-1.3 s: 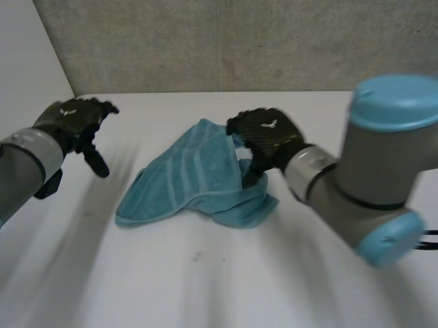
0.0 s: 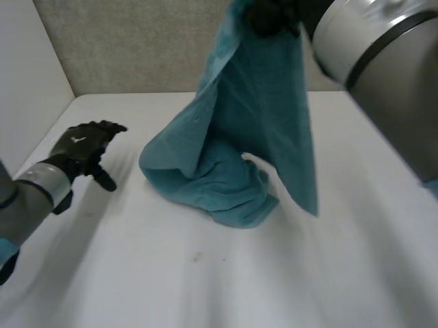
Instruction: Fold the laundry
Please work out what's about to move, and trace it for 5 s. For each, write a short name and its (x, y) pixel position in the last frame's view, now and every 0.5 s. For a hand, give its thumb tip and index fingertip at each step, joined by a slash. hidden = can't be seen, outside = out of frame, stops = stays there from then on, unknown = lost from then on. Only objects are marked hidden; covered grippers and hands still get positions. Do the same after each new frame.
teal towel: (240, 133) (264, 139) (285, 142) (280, 136) (233, 146) (220, 193) (216, 186) (212, 179) (218, 95) (227, 114) (245, 183)
left robot hand: (112, 187)/(125, 129) (138, 202)/(155, 153) (161, 202)/(178, 165) (164, 161)/(171, 140) (143, 179)/(150, 146) (142, 183)/(158, 131) (117, 174)/(129, 141) (92, 165)/(101, 150) outside (101, 172)/(107, 150) (91, 208)/(100, 186)
right robot hand: (255, 24)/(252, 10) (293, 40)/(291, 20) (332, 46)/(330, 24) (359, 33)/(358, 18) (347, 98)/(342, 79) (353, 137)/(347, 120) (364, 151)/(353, 132) (375, 166)/(360, 145) outside (363, 156)/(356, 138) (414, 215)/(395, 194)

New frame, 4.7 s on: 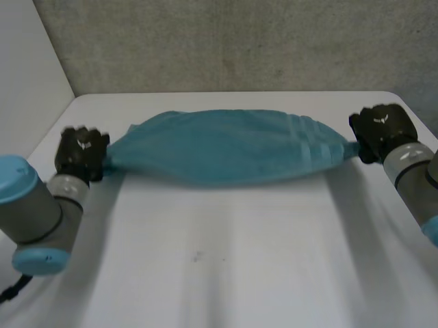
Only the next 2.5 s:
teal towel: (231, 145) (250, 194) (250, 184) (256, 178) stops
left robot hand: (101, 172)/(107, 150) (92, 209)/(102, 188) (116, 157)/(125, 139) (132, 157)/(152, 113) (122, 162)/(143, 102) (133, 191)/(149, 128)
right robot hand: (363, 156)/(356, 138) (427, 224)/(406, 203) (407, 174)/(394, 154) (393, 161)/(389, 117) (419, 160)/(417, 106) (398, 206)/(389, 175)

